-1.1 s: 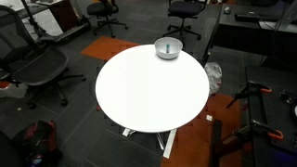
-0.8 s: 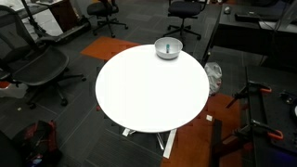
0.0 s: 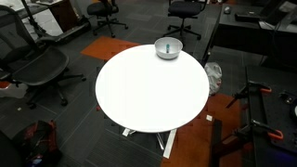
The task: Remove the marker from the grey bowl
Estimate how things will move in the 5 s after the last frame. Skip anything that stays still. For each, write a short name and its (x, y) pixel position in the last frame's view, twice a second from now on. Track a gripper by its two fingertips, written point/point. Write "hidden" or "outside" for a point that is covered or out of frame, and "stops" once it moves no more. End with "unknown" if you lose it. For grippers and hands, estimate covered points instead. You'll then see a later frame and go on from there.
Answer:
gripper: (263, 14)/(269, 22) (228, 7)/(215, 7) (205, 8)/(186, 4) (194, 14)/(174, 9) (187, 24)/(170, 20) (181, 35)/(165, 32) (177, 40)/(163, 37) (175, 45)/(161, 42) (176, 49)/(163, 47) (173, 50)/(164, 49) (169, 50)/(166, 50)

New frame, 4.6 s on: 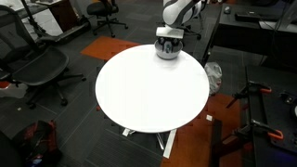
teal-capped marker: (168, 50) (167, 49) (166, 41) (166, 32) (173, 34) (186, 50) (188, 58) (189, 65) (190, 73) (184, 75) (187, 74)
gripper: (173, 50)/(164, 49) (169, 50)/(166, 50) (166, 44)/(163, 43) (166, 29)/(163, 29) (171, 30)/(168, 30) (183, 47)/(181, 48) (192, 58)/(190, 59) (193, 65)/(190, 66) (190, 65)/(186, 67) (192, 57)/(180, 60) (195, 44)/(181, 47)

